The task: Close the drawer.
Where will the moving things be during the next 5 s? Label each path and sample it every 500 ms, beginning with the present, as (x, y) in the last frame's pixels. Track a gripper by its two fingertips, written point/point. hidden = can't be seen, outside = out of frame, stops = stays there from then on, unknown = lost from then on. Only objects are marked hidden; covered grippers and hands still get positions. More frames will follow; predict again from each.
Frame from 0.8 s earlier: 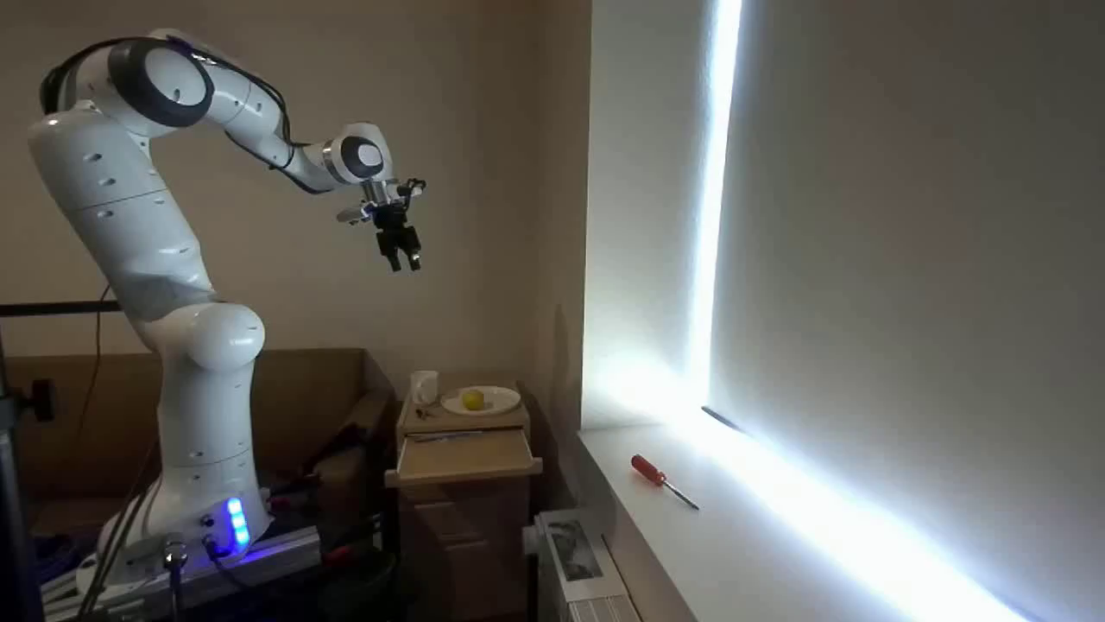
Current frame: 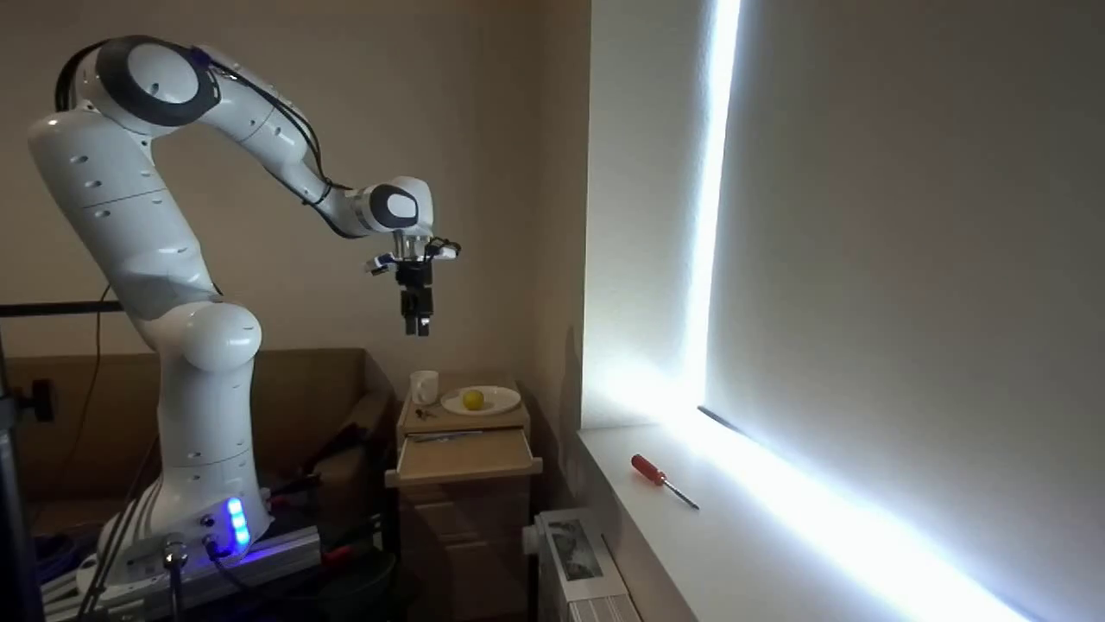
gripper: (425, 335)/(412, 335) (424, 346)/(413, 344) (425, 405)/(425, 401) (436, 454)/(442, 449) (437, 462)/(444, 458) (442, 484)/(451, 478) (440, 491)/(457, 481) (438, 483)/(456, 471) (435, 477)/(452, 465) (441, 485)/(459, 473) (439, 497)/(461, 485)

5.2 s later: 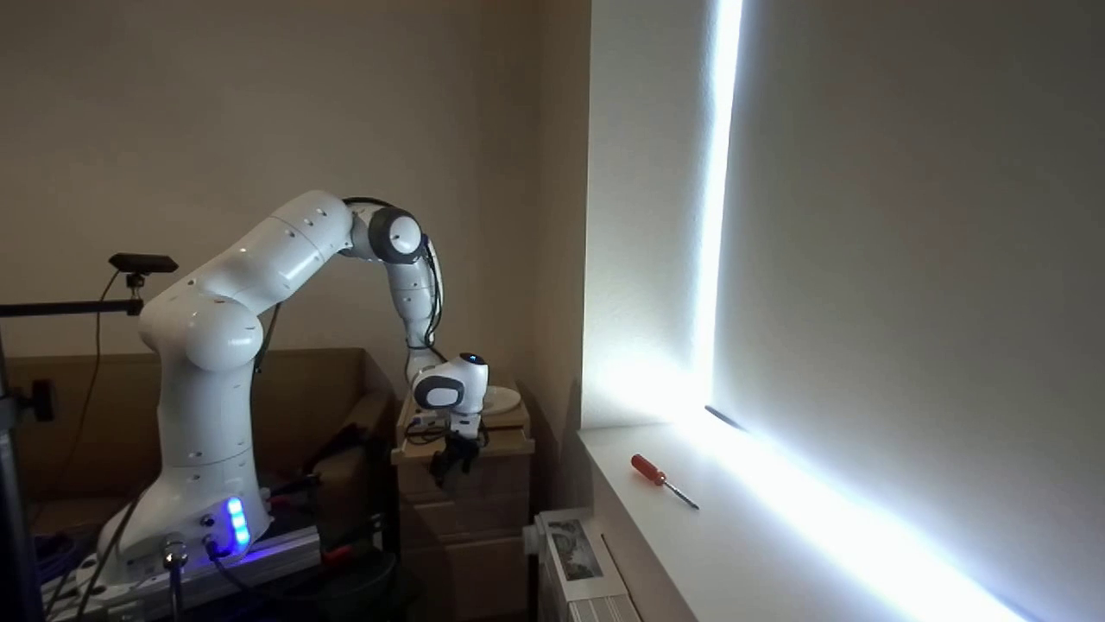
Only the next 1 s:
gripper: (441, 487)/(464, 474) (436, 464)/(459, 451) (421, 463)/(443, 451)

